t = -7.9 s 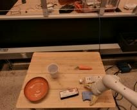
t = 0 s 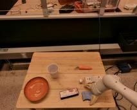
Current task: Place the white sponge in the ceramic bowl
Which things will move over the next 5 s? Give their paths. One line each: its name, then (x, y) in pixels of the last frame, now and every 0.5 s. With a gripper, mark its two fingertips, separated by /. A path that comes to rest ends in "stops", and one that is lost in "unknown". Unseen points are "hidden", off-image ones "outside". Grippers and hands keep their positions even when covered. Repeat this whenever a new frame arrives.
pale blue sponge: (88, 96) (88, 96) (88, 96) (88, 96) (88, 96) (87, 95) (87, 95) (87, 95) (87, 94) (86, 94) (87, 92)
robot's right gripper: (89, 103)/(83, 88) (89, 103)/(83, 88) (89, 103)/(83, 88) (89, 103)/(83, 88) (89, 103)/(83, 88) (89, 103)/(83, 88) (89, 103)/(83, 88) (87, 99)/(85, 92) (87, 95)/(86, 94) (87, 96)/(86, 94) (87, 95)/(86, 92)

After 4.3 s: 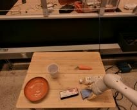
pale blue sponge: (86, 94) (87, 93) (87, 91) (87, 89) (85, 85) (79, 82) (72, 80) (64, 80) (57, 80) (51, 81) (47, 82)
robot's right gripper: (87, 95)/(86, 94) (87, 96)/(86, 93) (87, 94)/(86, 91) (87, 92)/(86, 88) (86, 90)/(84, 85) (80, 83)/(79, 82) (73, 81)/(73, 80) (66, 80)/(65, 79) (59, 81)/(58, 80) (52, 82)/(51, 80) (48, 83)/(47, 82)

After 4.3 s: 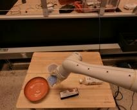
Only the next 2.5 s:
pale blue sponge: (52, 80) (49, 81) (45, 83) (41, 84) (39, 85) (37, 87)
robot's right gripper: (54, 82)/(53, 80) (51, 82)/(50, 81) (46, 83)/(46, 82) (43, 85)/(42, 84) (40, 86)/(39, 85) (38, 88)/(37, 87)

